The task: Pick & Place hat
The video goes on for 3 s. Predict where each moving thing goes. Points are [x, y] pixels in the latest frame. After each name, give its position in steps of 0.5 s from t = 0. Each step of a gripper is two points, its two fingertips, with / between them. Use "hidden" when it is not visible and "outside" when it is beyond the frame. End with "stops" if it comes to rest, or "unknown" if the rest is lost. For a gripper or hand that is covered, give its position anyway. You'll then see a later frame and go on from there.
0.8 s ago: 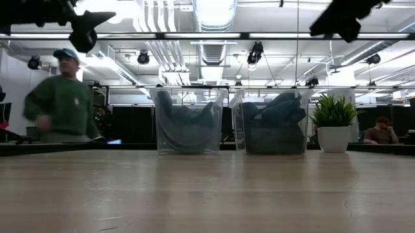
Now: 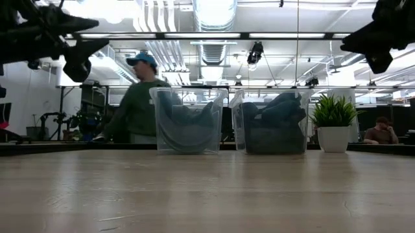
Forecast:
robot's left gripper: [106, 42]/[97, 28] [107, 63]/[100, 51] [109, 71]/[103, 62] stops
robot's right gripper: [335, 48]/[333, 53] [323, 73]/[322, 77] [320, 68]/[319, 71] [320, 71]/[318, 75] stops

